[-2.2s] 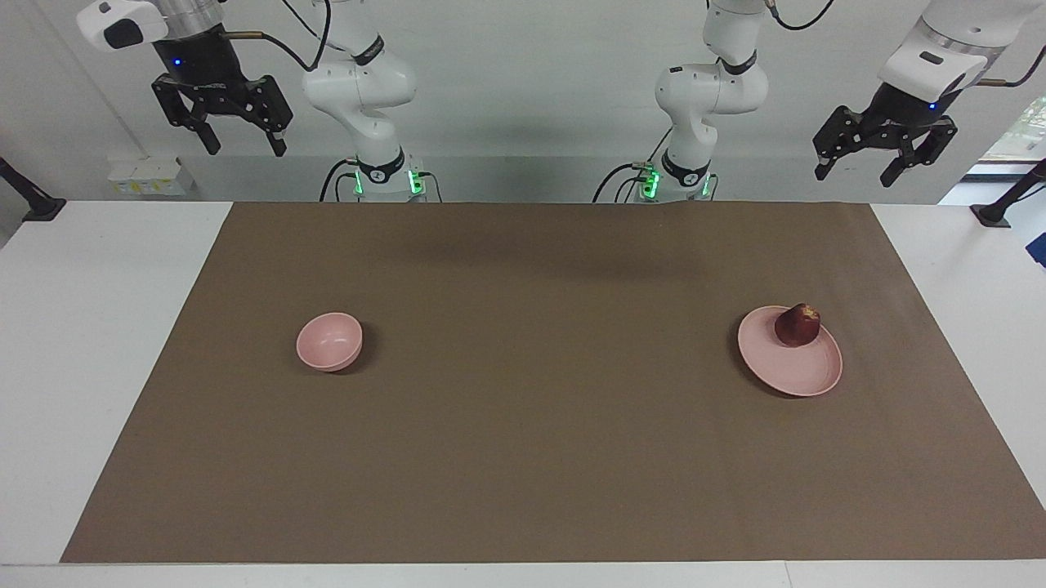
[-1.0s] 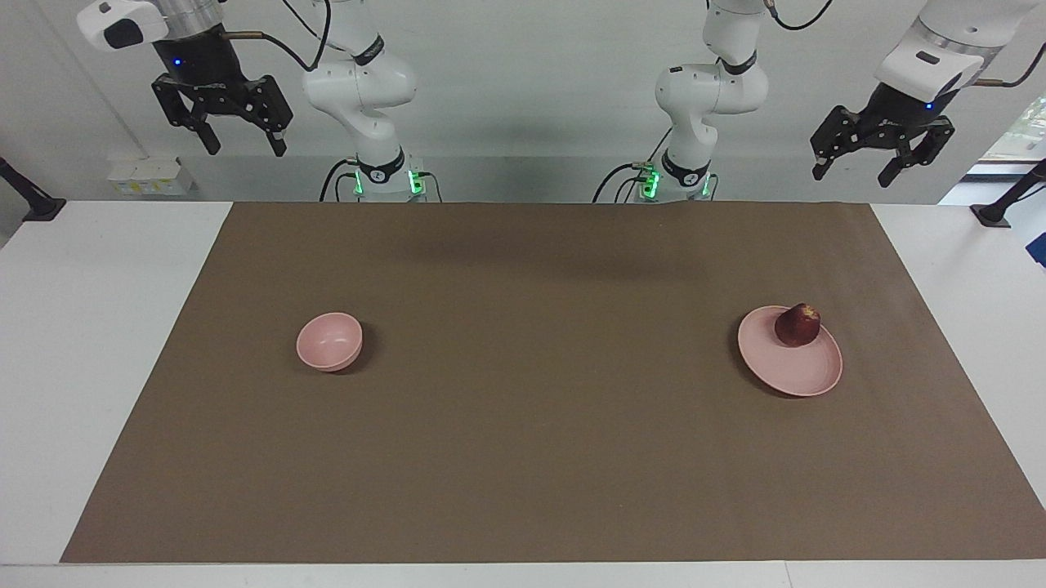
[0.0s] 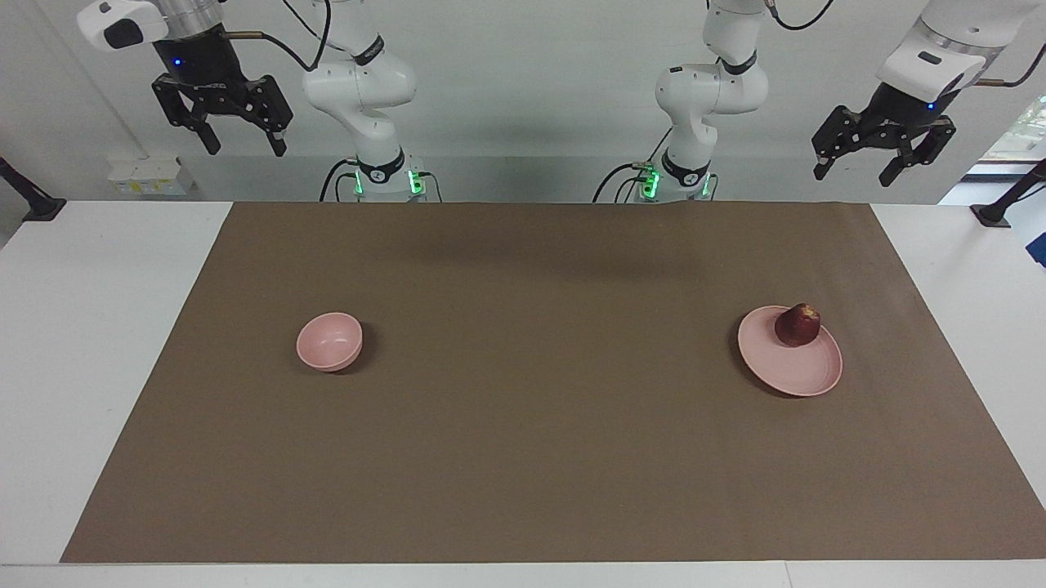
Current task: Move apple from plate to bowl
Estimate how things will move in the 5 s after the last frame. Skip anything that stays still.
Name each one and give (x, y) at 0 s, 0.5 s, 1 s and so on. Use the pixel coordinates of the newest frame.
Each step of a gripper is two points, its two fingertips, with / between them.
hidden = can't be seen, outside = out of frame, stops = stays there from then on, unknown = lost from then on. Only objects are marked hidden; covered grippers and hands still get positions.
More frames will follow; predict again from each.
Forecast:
right gripper: (819, 178)/(886, 185) (816, 178)/(881, 185) (816, 202)/(879, 208) (816, 260)/(874, 265) (809, 282)/(862, 287) (798, 314)/(842, 322) (790, 320)/(832, 327) (787, 321)/(825, 328) stops

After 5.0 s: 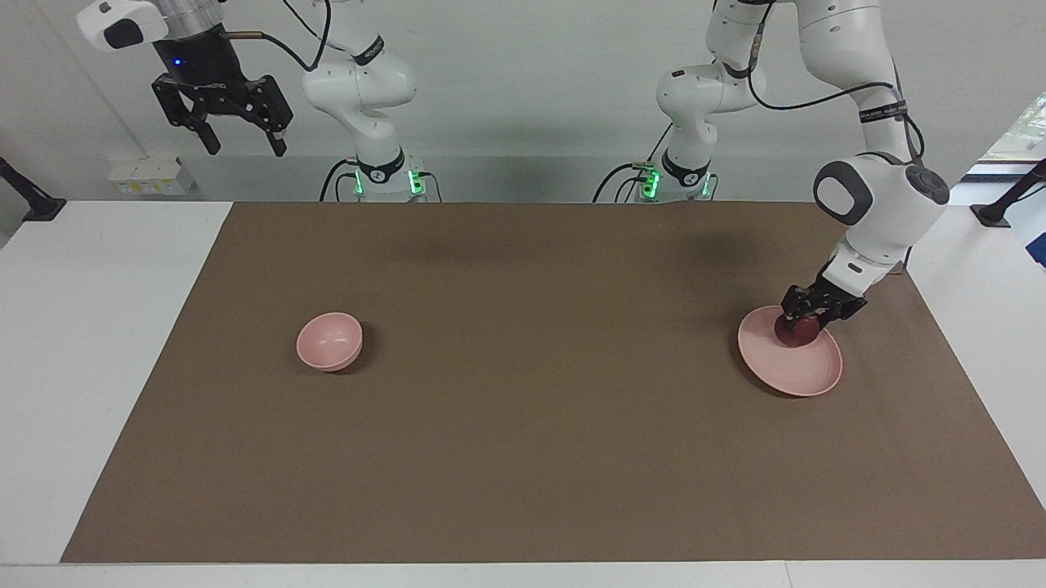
dark red apple: (798, 325) (795, 313) (751, 296) (672, 280) (610, 278) (594, 284) (588, 281) (583, 277) (578, 275) (572, 274) (565, 275)
left gripper: (214, 152)/(279, 155) (221, 153)/(287, 153) (291, 200)/(348, 200) (407, 282)/(448, 285) (485, 288)/(501, 302) (527, 276)/(535, 304) (558, 277)/(566, 307) (568, 274)/(573, 307) (574, 270)/(581, 301) stops
right gripper: (788, 322)/(819, 328) (785, 307)/(816, 315) (744, 288)/(772, 300) (669, 268)/(693, 288) (610, 263)/(633, 284) (596, 268)/(619, 289) (588, 264)/(612, 286) (583, 259)/(608, 282) (579, 256)/(603, 280) (573, 253)/(598, 278) (570, 250)/(592, 283)

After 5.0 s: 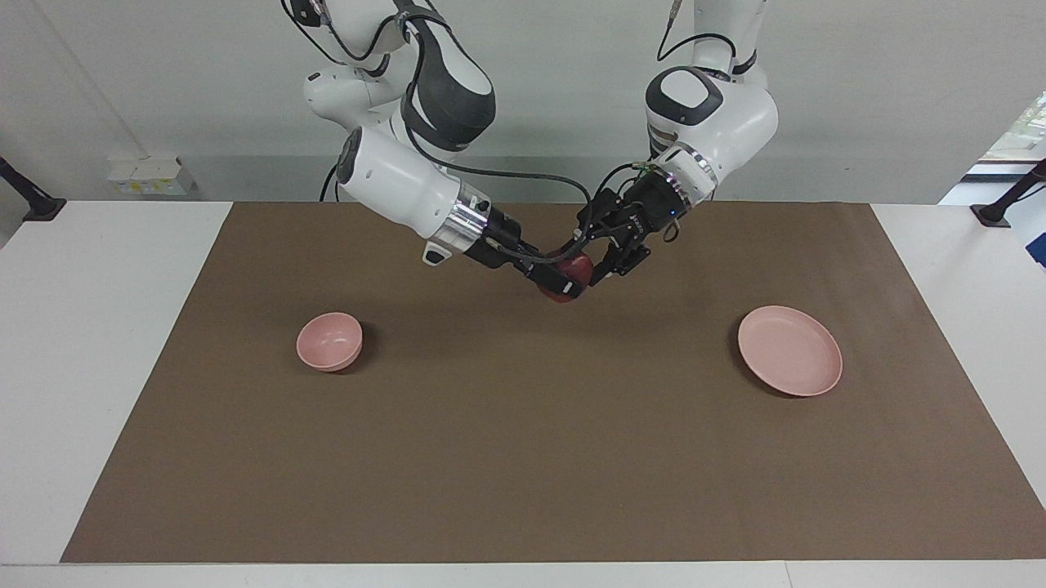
dark red apple: (565, 274) (554, 279) (508, 297) (428, 326) (362, 344) (338, 349) (332, 349) stops
left gripper: (570, 266)/(579, 294) (559, 271)/(569, 299) (511, 291)/(524, 313) (424, 323)/(448, 335) (342, 349)/(386, 346) (313, 355)/(362, 347) (306, 356)/(356, 346) (302, 351)/(350, 342) stops
right gripper: (570, 250)/(592, 283) (572, 253)/(601, 287) (589, 262)/(619, 295) (616, 282)/(654, 311) (648, 296)/(699, 314) (686, 290)/(742, 303) (713, 280)/(775, 292) (745, 258)/(809, 268) (761, 216)/(827, 224) (768, 200)/(835, 207) (771, 200)/(838, 207)

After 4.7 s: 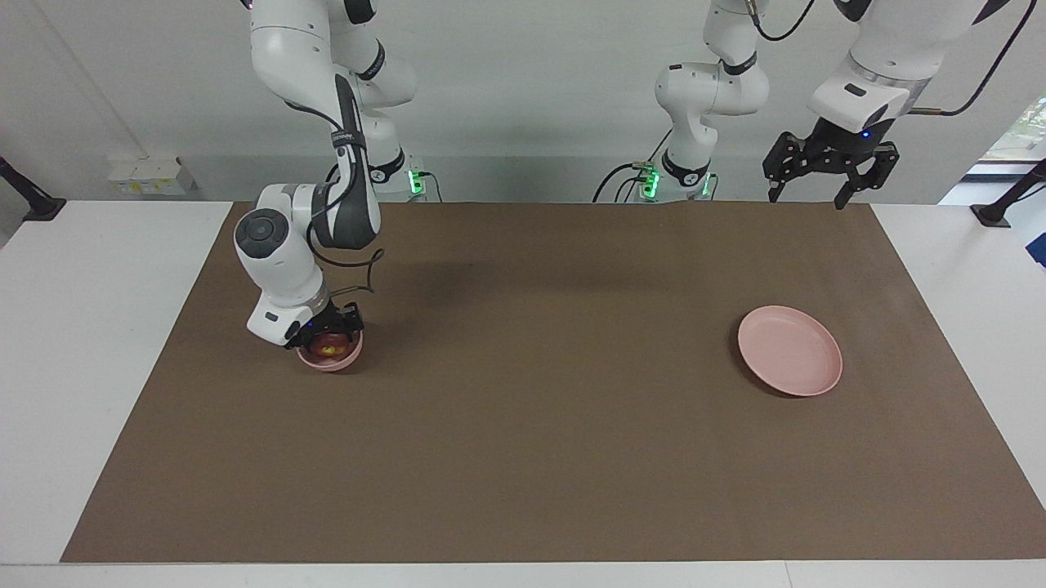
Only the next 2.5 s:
left gripper: (302, 348)/(355, 338) (299, 351)/(356, 337) (279, 294)/(339, 288) (257, 231)/(320, 232) (231, 195)/(295, 196) (209, 193)/(271, 194)

